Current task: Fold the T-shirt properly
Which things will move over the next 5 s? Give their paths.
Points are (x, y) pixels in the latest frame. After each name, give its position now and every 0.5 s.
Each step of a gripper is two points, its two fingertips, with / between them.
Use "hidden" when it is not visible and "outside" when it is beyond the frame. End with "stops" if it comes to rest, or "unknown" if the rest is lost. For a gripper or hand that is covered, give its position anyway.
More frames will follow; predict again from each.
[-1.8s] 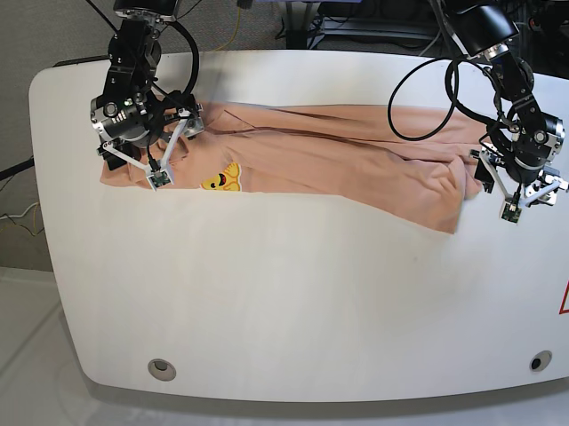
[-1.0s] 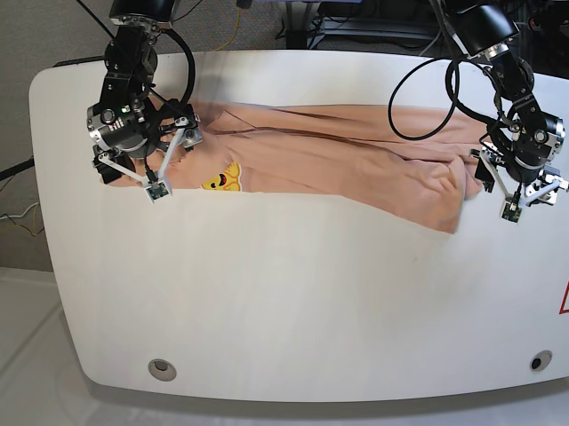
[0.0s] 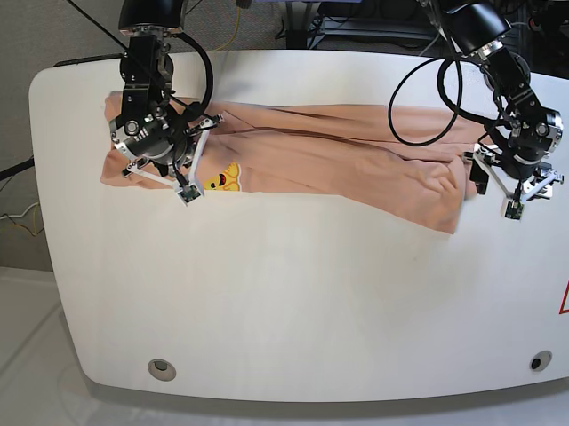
peach T-shirt with emoji print: (307, 155) (307, 155) (307, 155) (307, 155) (307, 155) (305, 155) (304, 159) (304, 164) (305, 165) (303, 165) (293, 164)
robot's left gripper: (515, 202)/(482, 193) (511, 179)/(478, 174) (515, 181)/(483, 176) (503, 159)/(474, 156) (497, 166)/(470, 164) (474, 175)/(448, 173) (459, 178)/(433, 176) (461, 177)/(435, 175) (449, 171)/(447, 171) (448, 172)/(446, 172) (415, 184)/(413, 183)
robot's right gripper: (190, 160)/(189, 160) (189, 160)/(189, 160) (190, 160)/(189, 160) (189, 160)/(189, 161) (189, 160)/(189, 161) (186, 160)/(186, 161) (188, 151)/(188, 151) (203, 162)/(202, 162) stops

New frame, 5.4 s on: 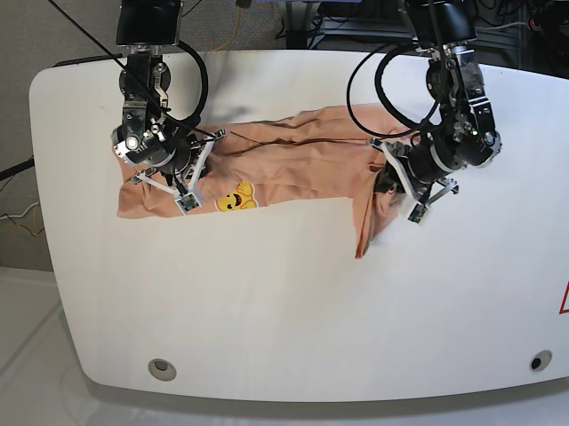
peach T-shirt with emoji print: (278, 165) (266, 168) (249, 169) (237, 170) (238, 170) (240, 170) stops
robot's left gripper: (381, 191)/(378, 190) (334, 189)/(332, 187) (297, 181)/(295, 179) (262, 169)/(260, 167) (267, 180)/(264, 177) (285, 189)/(252, 160) (288, 217)/(253, 187) (345, 216)/(344, 215) (366, 197)/(365, 196) (353, 178)/(351, 178) (335, 172)/(333, 171)

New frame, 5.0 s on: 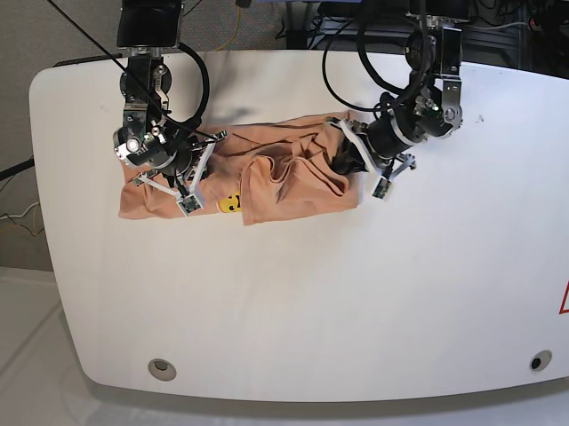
robot's left gripper: (335, 172)/(333, 171) (307, 157)/(305, 156) (264, 143)/(263, 143) (249, 157)/(247, 157) (249, 159)/(248, 158) (268, 155)/(267, 154) (264, 169)/(263, 168) (284, 191)/(283, 190) (302, 199)/(301, 198) (306, 176)/(305, 175) (303, 156)/(302, 155)

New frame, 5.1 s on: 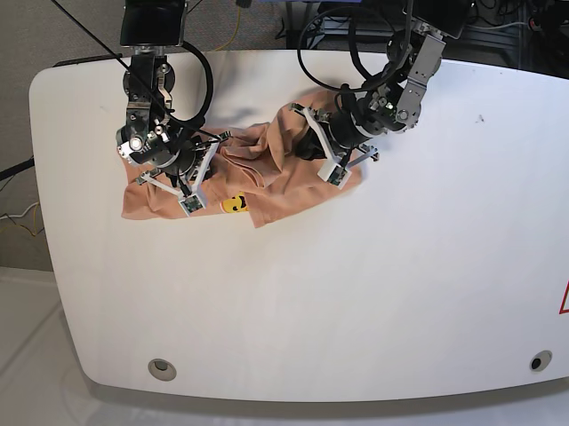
peach T-shirt with emoji print: (250, 164) (252, 161) (257, 161) (257, 156) stops
robot's left gripper: (302, 156)/(300, 155) (309, 152)/(308, 151) (329, 155)/(328, 154) (336, 158)/(335, 157) (336, 158)/(335, 157) (336, 158)/(335, 157) (337, 160)/(336, 159) stops
robot's right gripper: (209, 163)/(209, 163) (209, 162)/(209, 162) (211, 158)/(210, 158) (208, 163)/(207, 163) (187, 179)/(187, 179) (154, 172)/(125, 176) (132, 157)/(106, 159) (136, 140)/(112, 139) (131, 141)/(109, 136) (131, 145)/(109, 140) (139, 149)/(115, 146)

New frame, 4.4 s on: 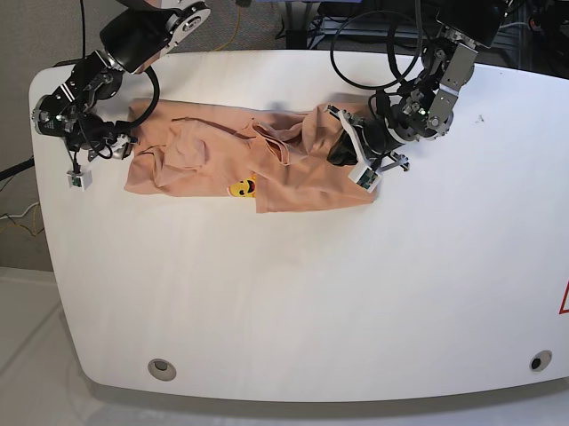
robot's right gripper: (131, 145)/(109, 140) (139, 150)/(116, 147) (147, 164)/(99, 166) (141, 158)/(94, 156) (133, 167)/(87, 160) (128, 204)/(83, 192) (131, 200)/(87, 185) (121, 187)/(78, 172) (138, 172)/(99, 156) (151, 172)/(116, 154) (139, 172)/(109, 152)

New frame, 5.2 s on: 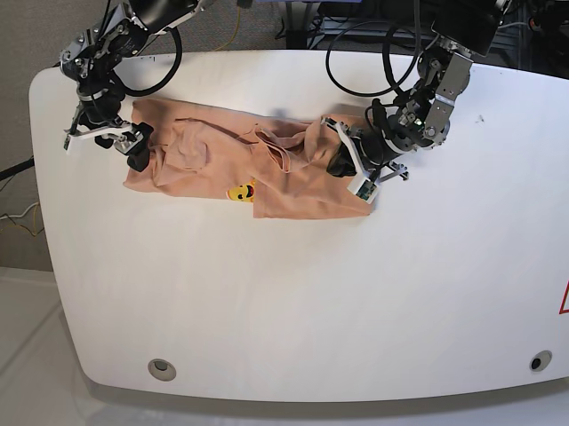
peach T-shirt with emoji print: (256, 159) (256, 159) (257, 160) (259, 161) (260, 164) (278, 171) (297, 174) (313, 177) (319, 177) (322, 176) (334, 183)
robot's left gripper: (336, 171)/(335, 170) (336, 171)/(335, 170) (336, 171)/(335, 170) (336, 171)/(335, 170) (336, 171)/(335, 170) (336, 171)/(335, 171) (336, 171)/(335, 171) (334, 172)/(333, 171) (334, 172)/(333, 171) (338, 175)/(337, 174) (377, 197)/(353, 186)
robot's right gripper: (141, 169)/(111, 149) (155, 166)/(124, 148) (179, 170)/(147, 155) (178, 158)/(175, 157) (171, 174)/(168, 173) (209, 191)/(205, 192) (262, 196)/(258, 197) (313, 204)/(309, 206) (336, 186)/(333, 188) (337, 185)/(333, 187) (331, 184)/(327, 186)

